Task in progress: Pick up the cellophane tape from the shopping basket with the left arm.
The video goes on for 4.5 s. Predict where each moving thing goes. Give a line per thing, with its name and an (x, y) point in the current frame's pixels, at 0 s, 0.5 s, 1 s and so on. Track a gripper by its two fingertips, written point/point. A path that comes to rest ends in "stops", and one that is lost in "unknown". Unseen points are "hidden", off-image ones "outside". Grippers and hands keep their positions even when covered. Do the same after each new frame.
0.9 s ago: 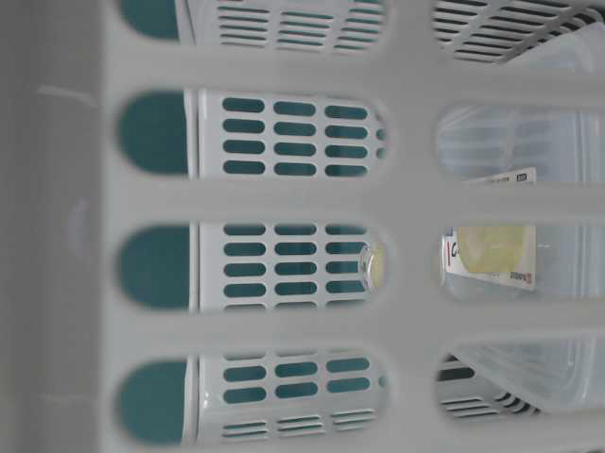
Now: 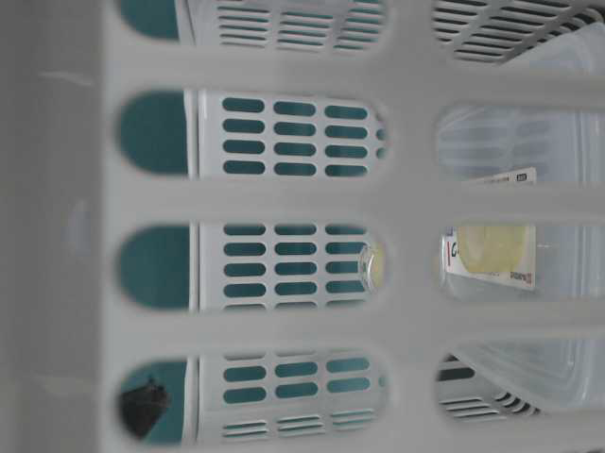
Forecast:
yellowish cellophane tape roll: (491, 242) (491, 242) (491, 242) (491, 242) (490, 247) (282, 231) hidden hidden hidden (100, 236)
black robot gripper: (159, 385)/(169, 401) (239, 293)/(250, 312) (362, 221)/(371, 237) (500, 212)/(509, 229) (515, 216)/(522, 235) (297, 202)/(304, 219) outside outside outside (106, 200)/(113, 218)

